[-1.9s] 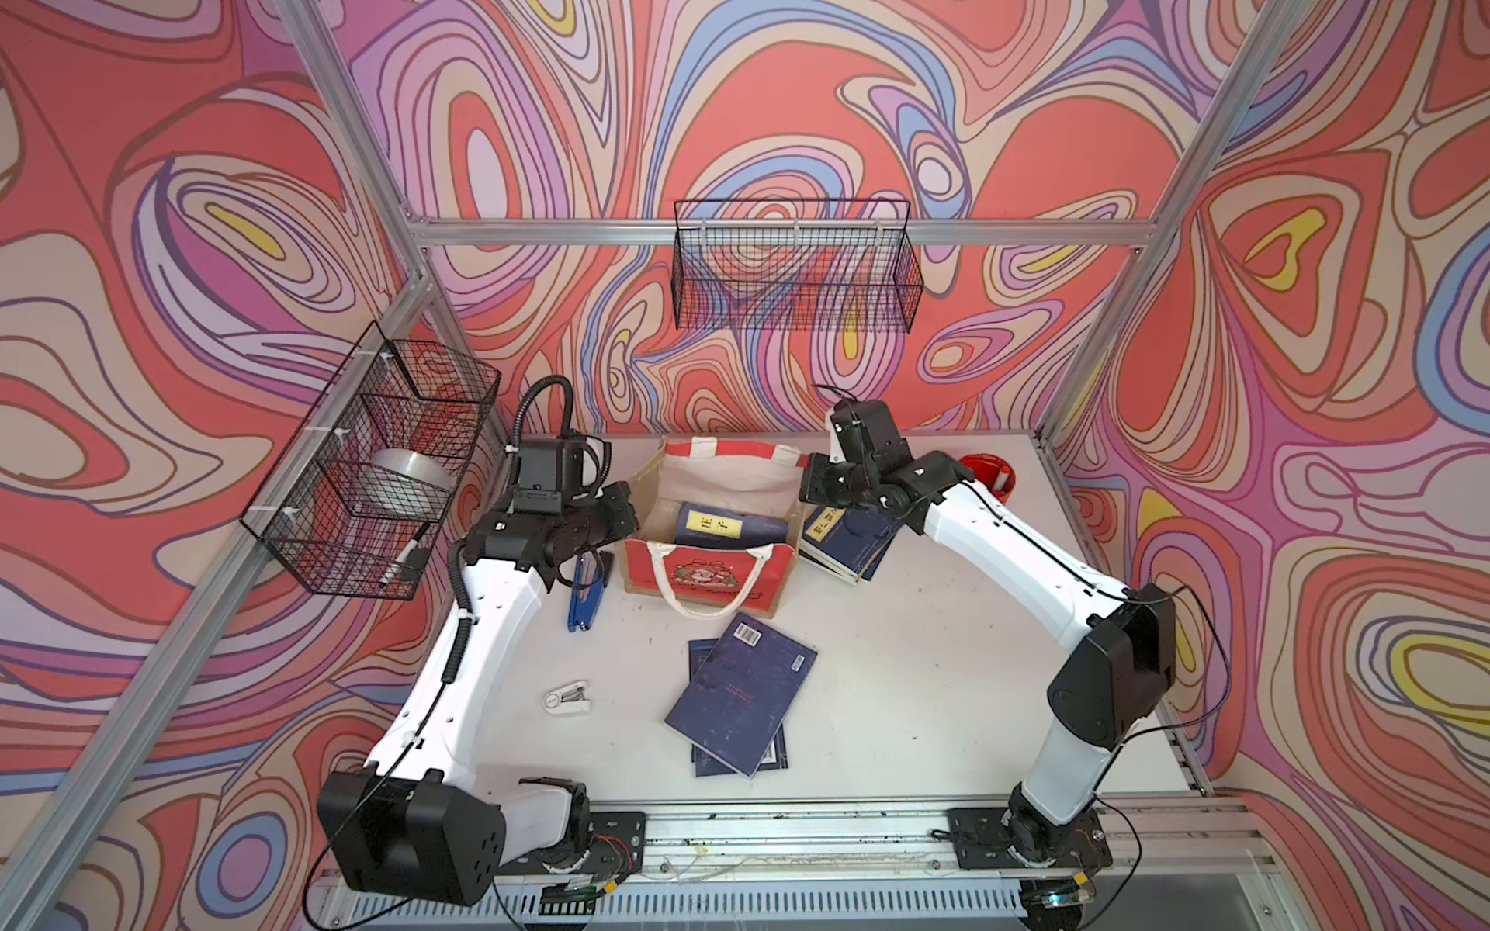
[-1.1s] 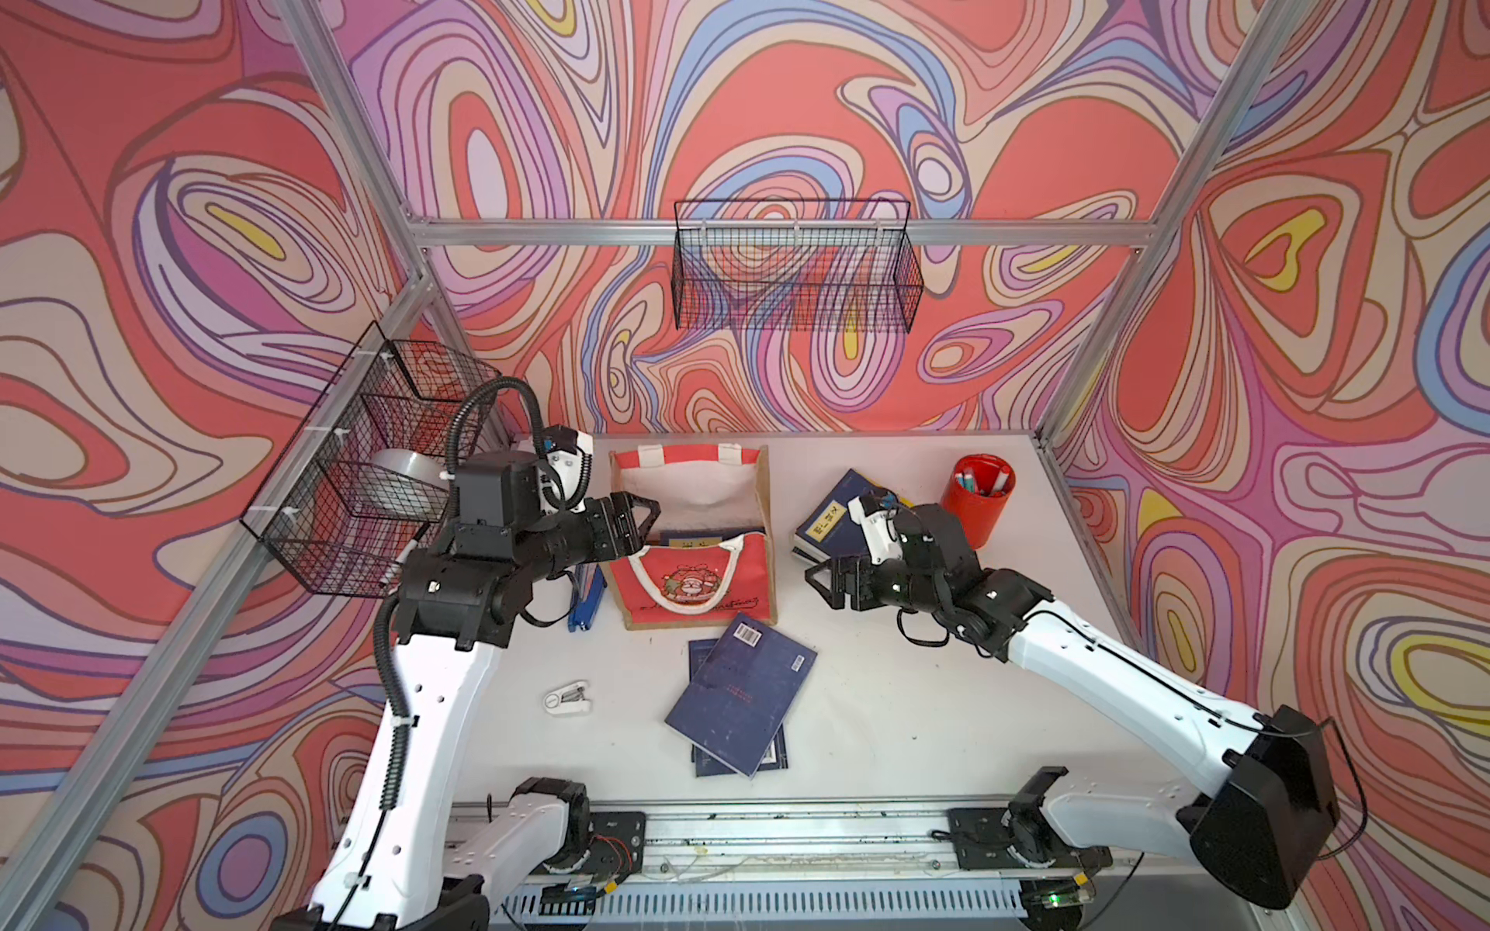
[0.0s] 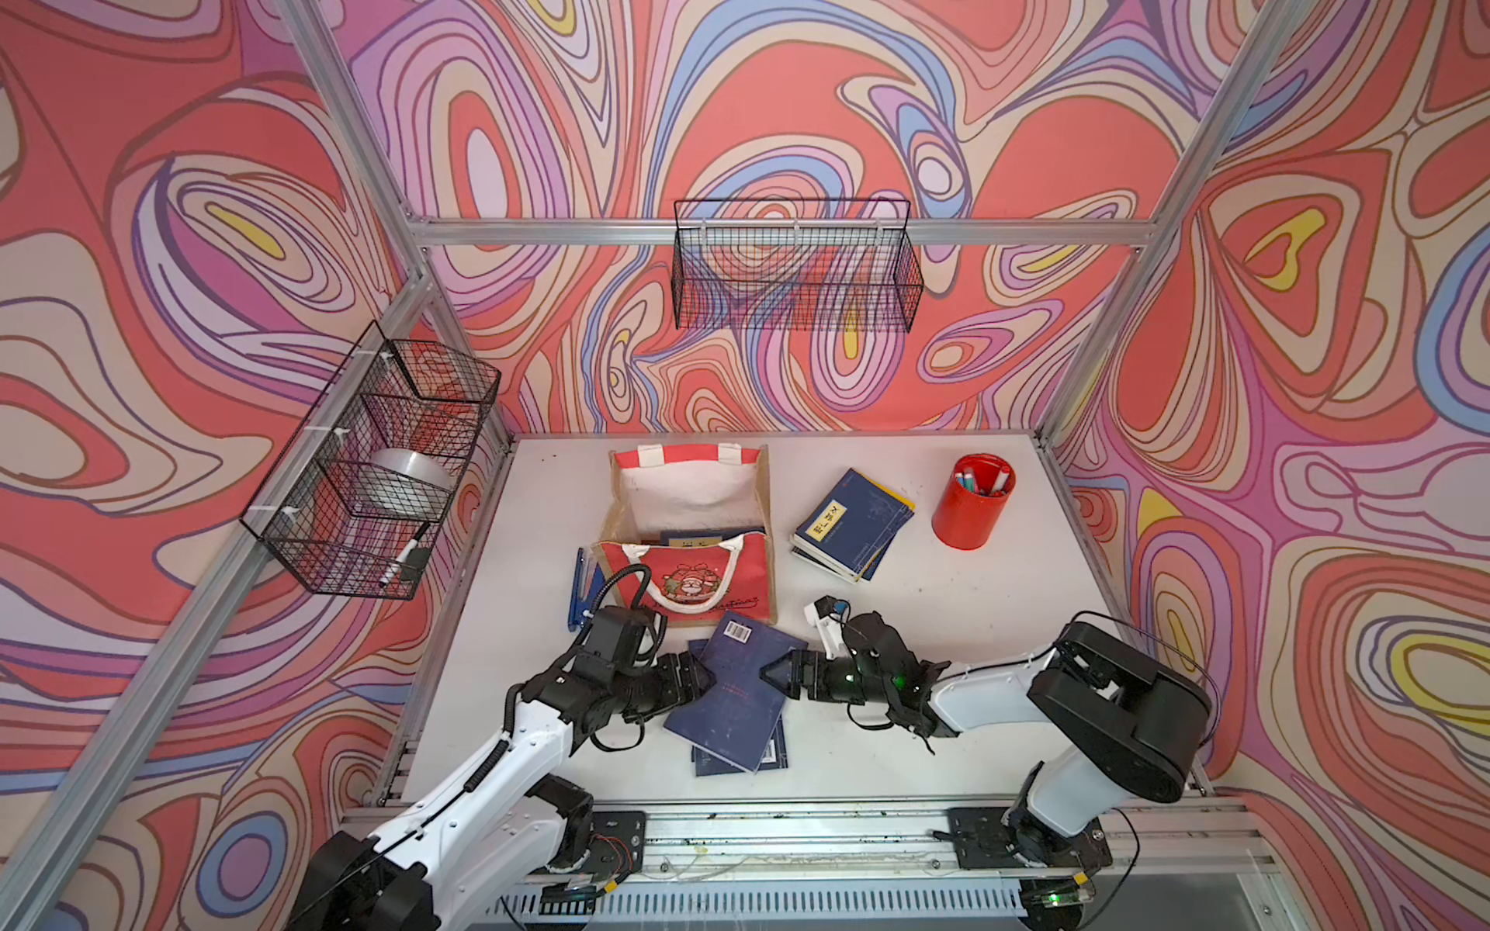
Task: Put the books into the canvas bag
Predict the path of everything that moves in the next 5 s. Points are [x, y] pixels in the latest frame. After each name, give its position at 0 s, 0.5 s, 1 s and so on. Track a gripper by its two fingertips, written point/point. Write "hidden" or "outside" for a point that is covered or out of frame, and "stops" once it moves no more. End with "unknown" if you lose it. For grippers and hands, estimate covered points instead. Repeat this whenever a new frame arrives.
plain navy book with barcode: [740, 694] [739, 694] [750, 692] [771, 699] [779, 703] [777, 700] [776, 694] [777, 686] [784, 675] [790, 641] [794, 581]
navy book with white text: hidden [740, 701] [753, 704] [769, 715] [775, 719] [774, 717] stops
robot's left gripper: [677, 695]/[713, 680] [685, 694]/[720, 679] [693, 675]/[728, 662] [718, 660]/[753, 653] [731, 655]/[762, 653] [731, 655]/[759, 654] [725, 649]/[756, 647] [743, 640]/[746, 640] [764, 617]/[768, 620] [774, 607]/[778, 611] [748, 570]/[781, 606]
robot's right gripper: [761, 675]/[791, 679] [767, 678]/[774, 683] [783, 672]/[789, 673] [805, 676]/[811, 675] [803, 682]/[807, 679] [803, 670]/[807, 667] [802, 669]/[805, 667] [795, 657]/[800, 655] [807, 638]/[815, 616] [826, 638]/[825, 634] [849, 528]/[849, 524]

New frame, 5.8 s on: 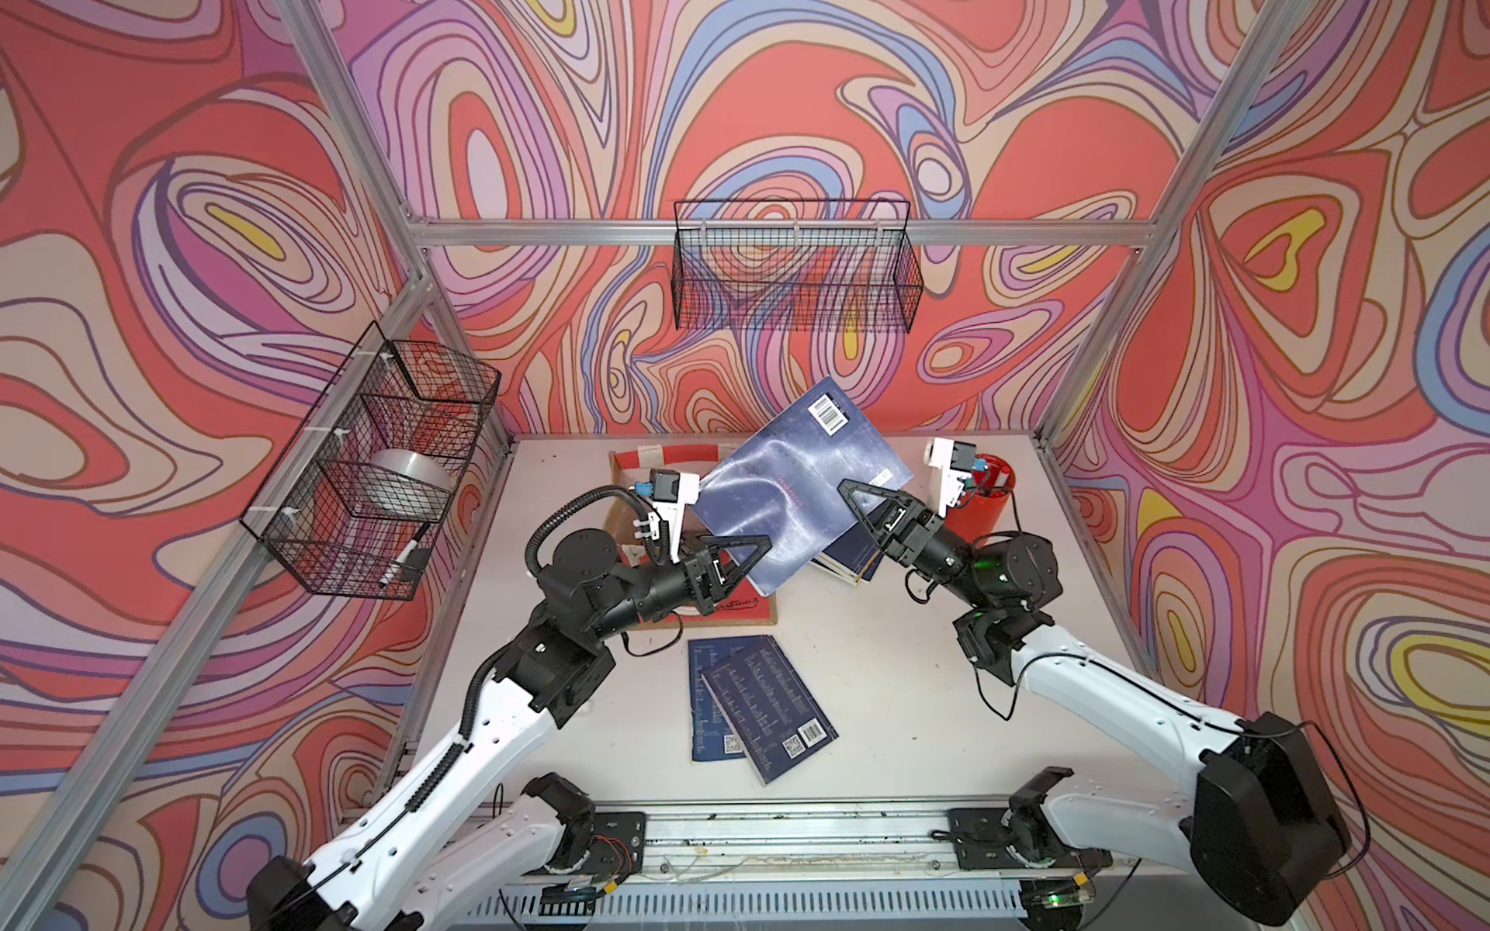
plain navy book with barcode: [798, 484] [753, 479] [707, 474] [697, 486] [713, 499] [713, 503] [716, 505] [724, 506] [715, 509] [722, 523] [724, 535]
robot's left gripper: [761, 537]/[765, 539] [668, 476]/[675, 477] [667, 494]/[675, 495] [659, 509]/[668, 511] [698, 514]/[705, 515] [704, 511]/[711, 512] [686, 514]/[694, 514] [718, 511]/[726, 512] [681, 522]/[689, 523] [702, 532]/[709, 532] [721, 539]/[732, 538]
robot's right gripper: [844, 482]/[842, 480] [815, 464]/[822, 459] [758, 460]/[792, 456] [743, 512]/[777, 502] [767, 502]/[769, 501] [773, 499]/[775, 499] [771, 501]/[773, 500] [774, 500]/[776, 500] [773, 494]/[775, 494] [762, 512]/[763, 512] [761, 512]/[762, 511]

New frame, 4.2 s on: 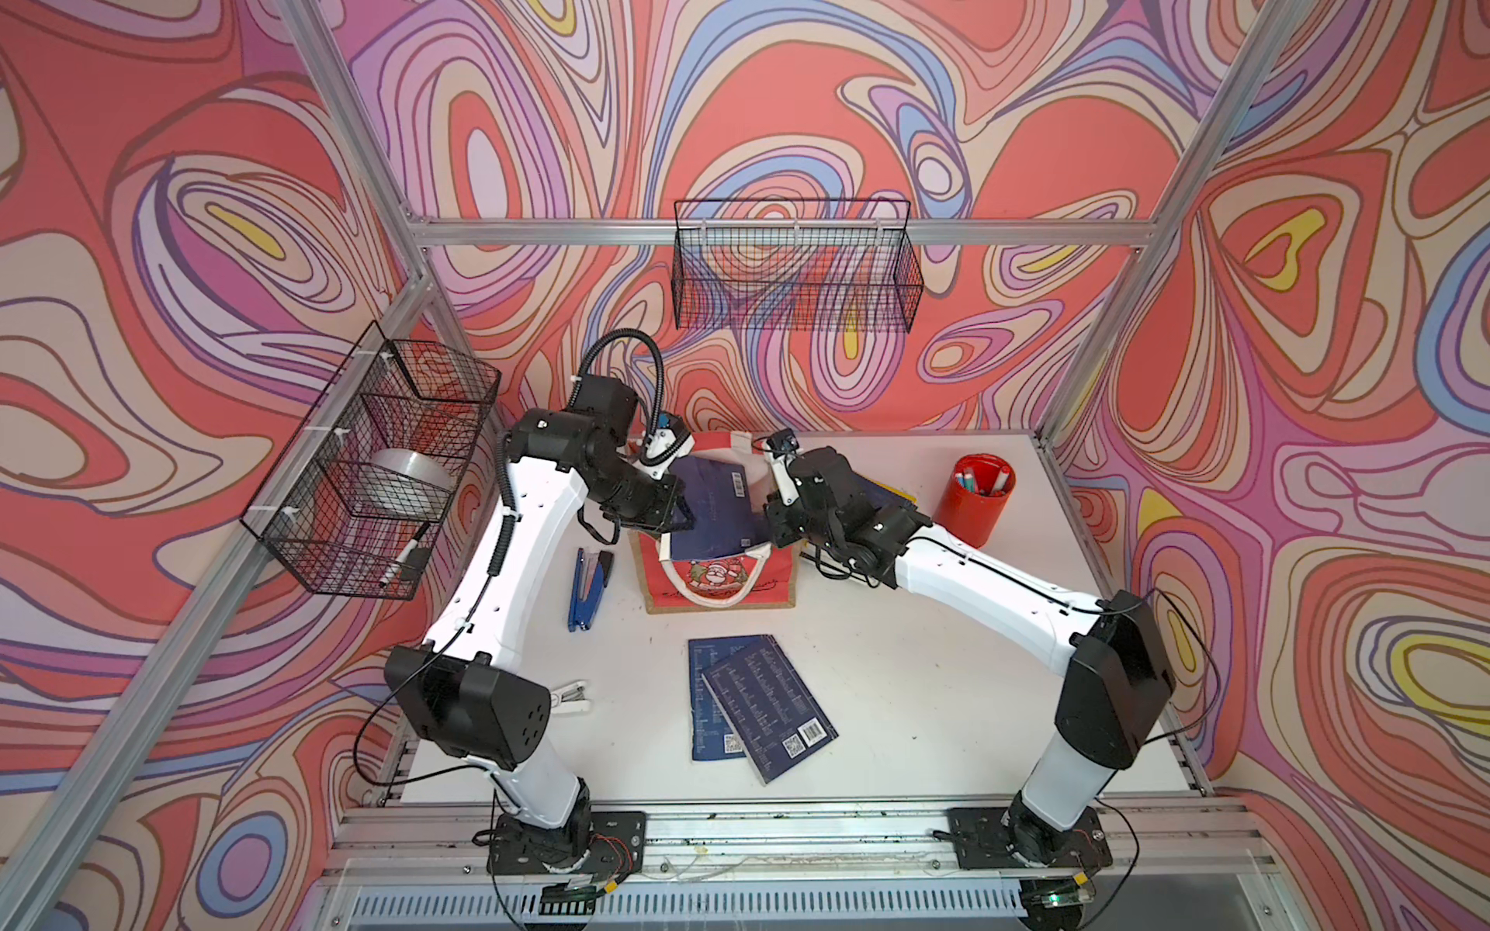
plain navy book with barcode: [710, 510] [724, 528] [724, 538] [707, 538] stops
robot's left gripper: [685, 524]/[693, 525] [712, 533]/[719, 533] [695, 540]/[723, 538] [641, 490]/[693, 485] [648, 568]/[710, 570] [707, 677]/[760, 682] [721, 646]/[773, 656] [724, 661]/[774, 669] [725, 667]/[773, 672] stops
robot's right gripper: [769, 498]/[771, 497] [759, 513]/[760, 512] [761, 510]/[762, 509] [735, 495]/[768, 479] [773, 522]/[821, 497] [808, 720]/[852, 697] [769, 801]/[812, 777] [783, 757]/[821, 750] [789, 725]/[824, 732] [810, 717]/[833, 727] [822, 713]/[824, 714]

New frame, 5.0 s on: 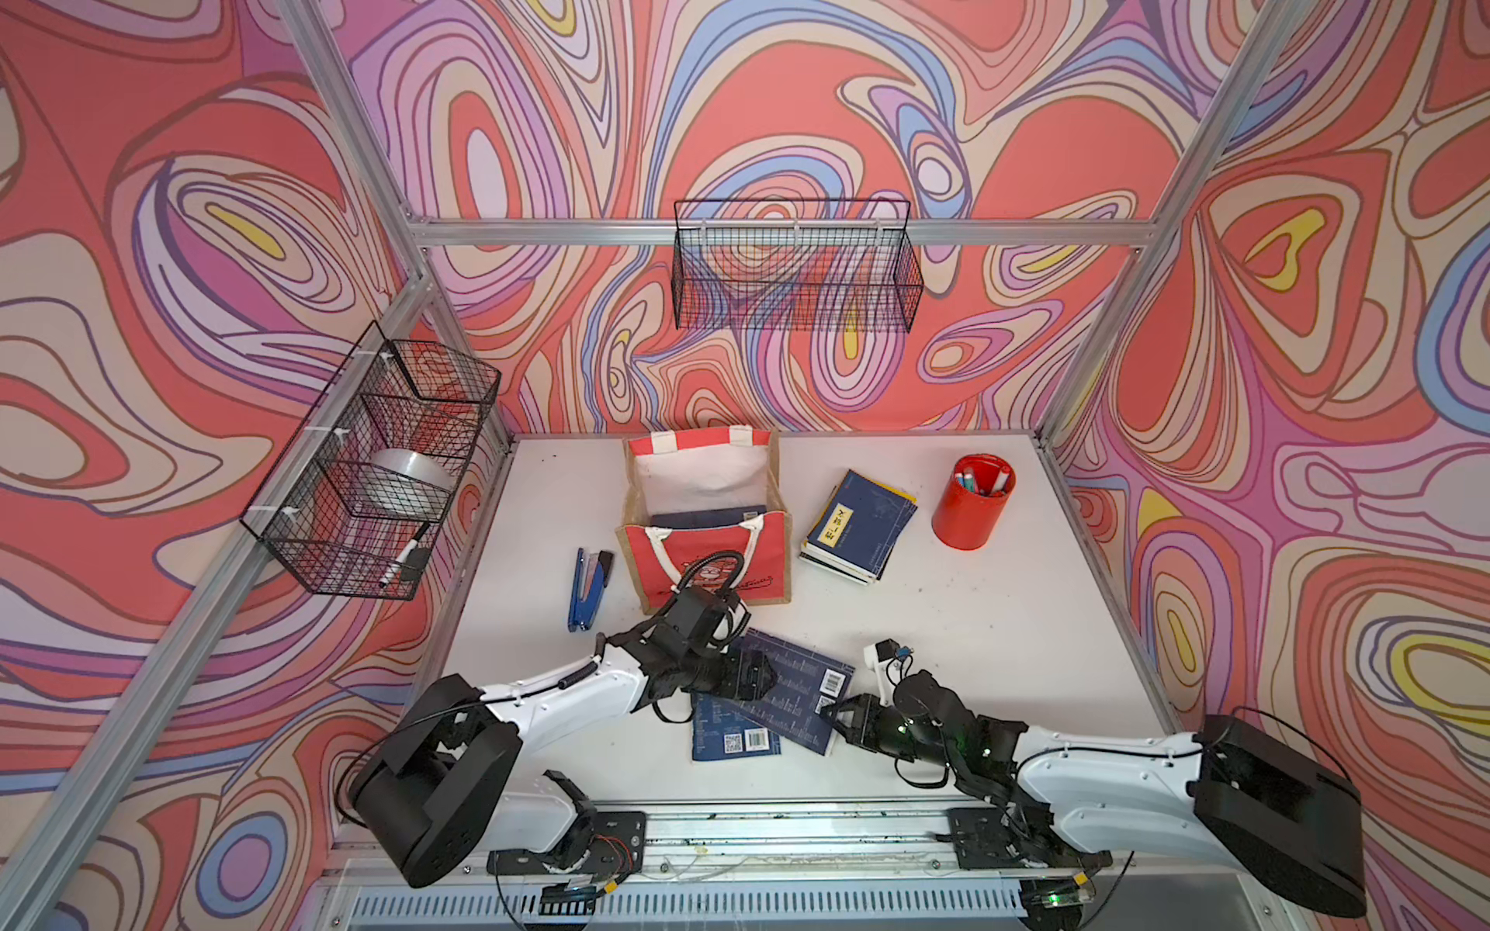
navy book with white text: [785, 689] [787, 681] [778, 672] [767, 656] [775, 639] [748, 613] [652, 506] [669, 448] [699, 463] [719, 479] [715, 510]
robot's left gripper: [729, 676]/[775, 681] [737, 660]/[783, 672] [733, 631]/[775, 656] [677, 597]/[726, 633] [729, 623]/[752, 657] [742, 639]/[745, 644] [632, 513]/[639, 515] [651, 452]/[658, 453] [694, 464]/[699, 463] [709, 485]/[713, 483] [711, 506]/[725, 502]
robot's right gripper: [822, 712]/[824, 713] [835, 701]/[836, 701] [824, 691]/[825, 689] [819, 673]/[819, 670] [839, 645]/[838, 642] [834, 630]/[834, 628] [814, 488]/[843, 481] [788, 482]/[830, 478] [787, 485]/[832, 476] [775, 497]/[822, 482] [774, 501]/[824, 483]

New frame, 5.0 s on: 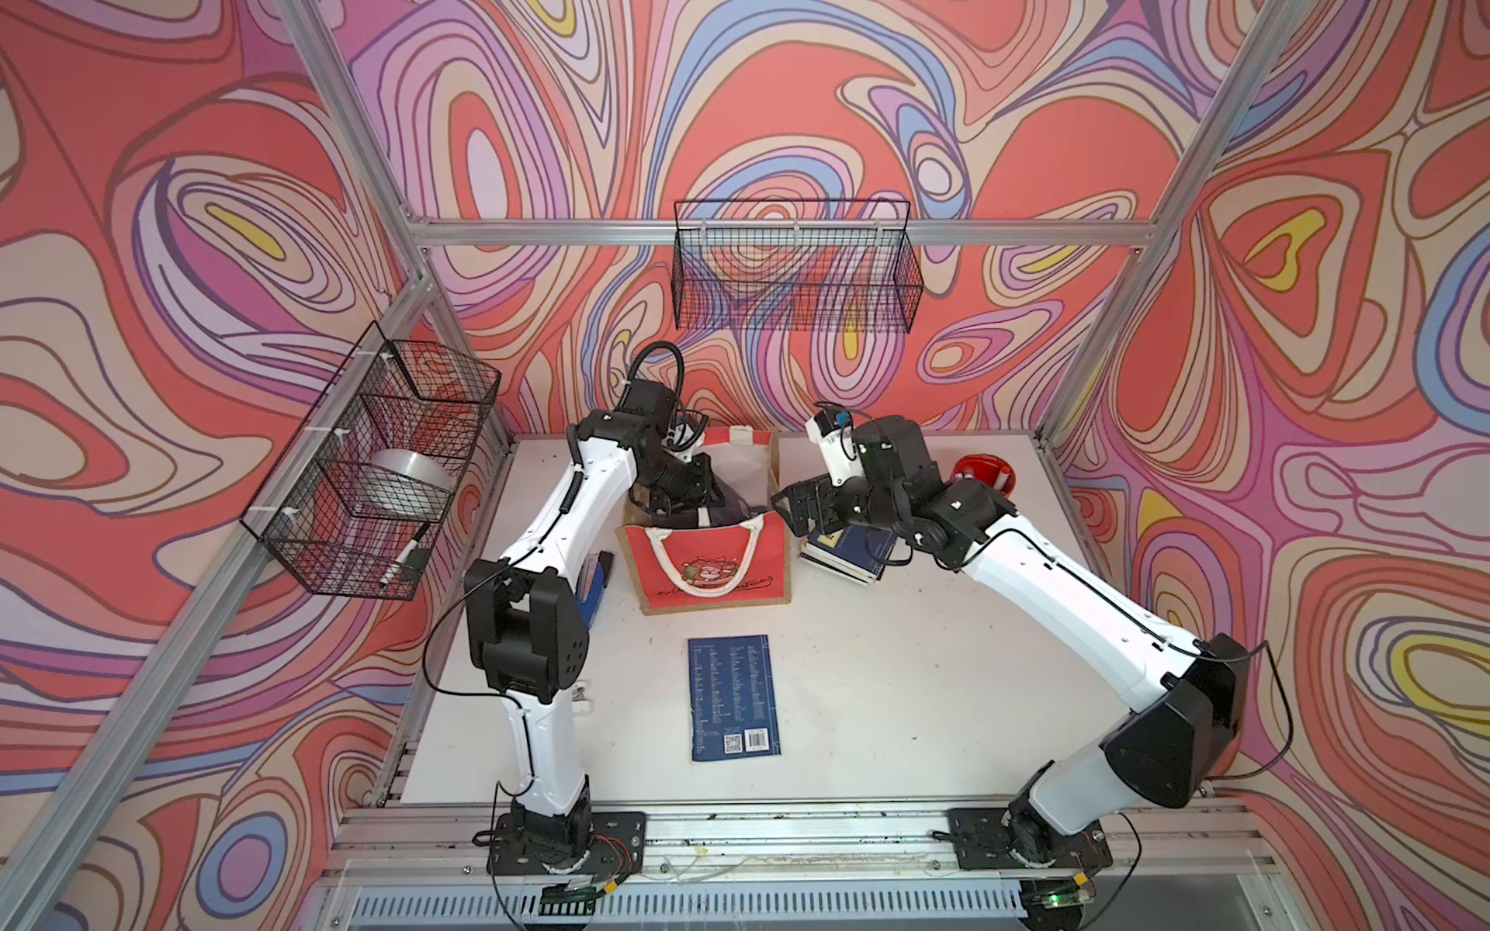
robot's left gripper: [712, 506]/[725, 502] [670, 471]/[726, 461] [650, 561]/[711, 564] [671, 671]/[727, 673] [710, 632]/[760, 635] [719, 629]/[768, 634] [703, 656]/[752, 661] [700, 671]/[748, 675] [697, 670]/[749, 675] [655, 610]/[716, 619] [630, 696]/[686, 687]
robot's right gripper: [774, 501]/[824, 483] [776, 515]/[826, 496] [786, 614]/[832, 587] [762, 723]/[802, 686] [769, 836]/[797, 783] [740, 826]/[766, 779] [742, 775]/[774, 740] [759, 731]/[793, 708] [790, 753]/[823, 736] [776, 753]/[808, 737] [753, 765]/[783, 745]

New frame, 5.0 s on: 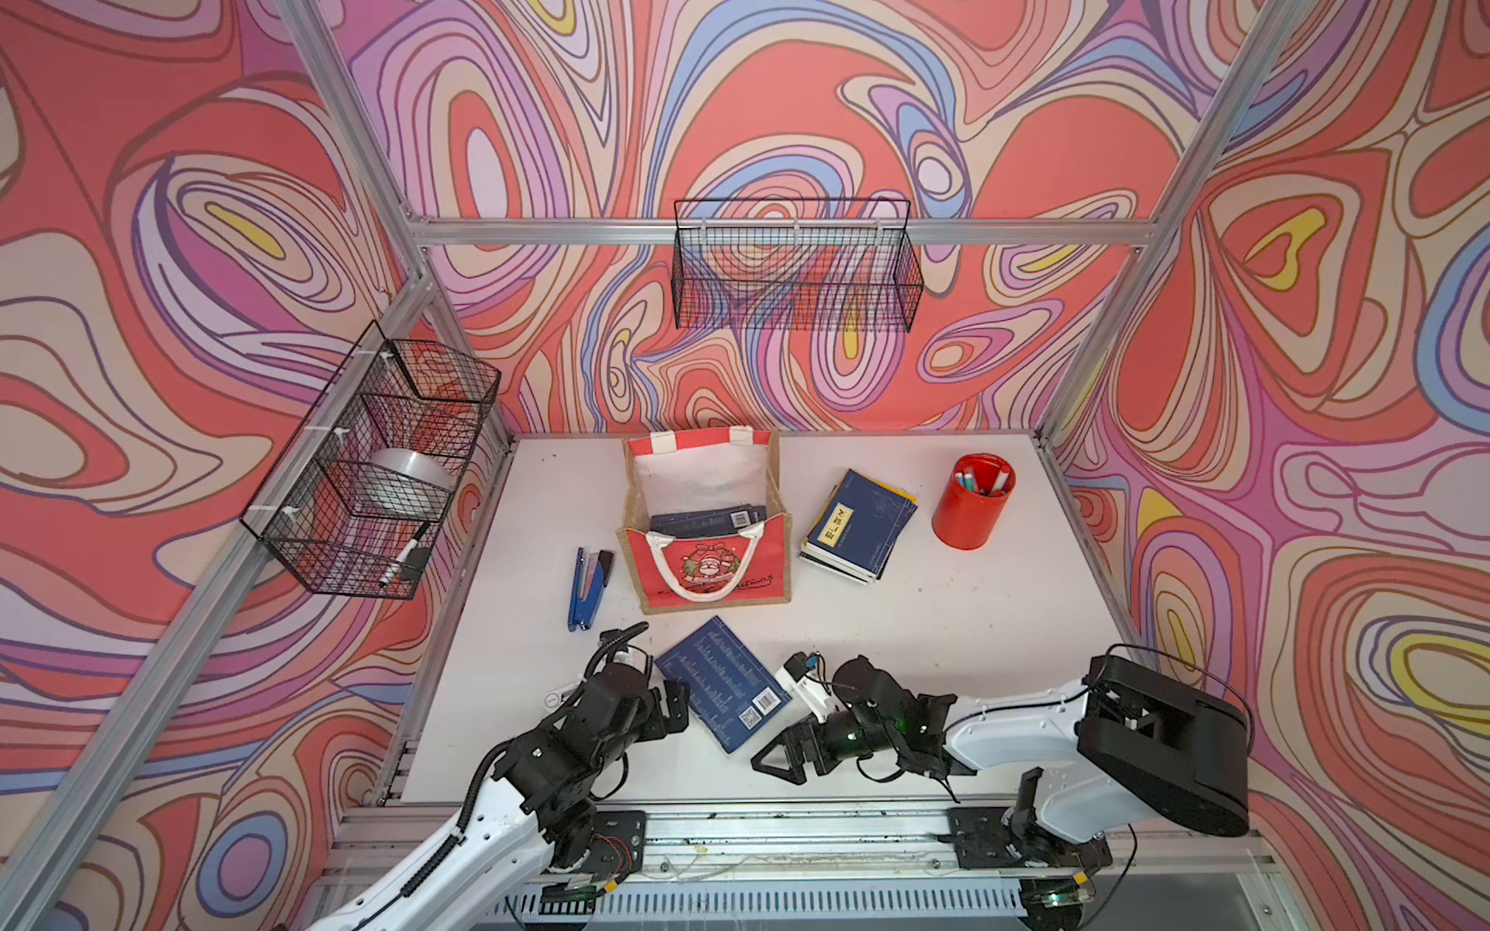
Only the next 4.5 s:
blue book with two white codes: [724, 684] [729, 684] [721, 680] [719, 678] [723, 679] [730, 678] [747, 670] stops
robot's left gripper: [630, 696]/[686, 687] [639, 661]/[691, 649] [678, 655]/[720, 647] [673, 673]/[712, 667] [646, 674]/[694, 662] [667, 652]/[714, 644] [690, 651]/[734, 649] [688, 661]/[733, 659] [687, 662]/[732, 660] [696, 672]/[740, 671]
robot's right gripper: [753, 765]/[783, 745] [745, 760]/[775, 742] [741, 729]/[773, 721] [751, 702]/[784, 702] [741, 731]/[775, 727] [738, 727]/[774, 726] [754, 712]/[781, 718] [781, 702]/[791, 705] [788, 699]/[789, 700] [780, 683]/[798, 690]

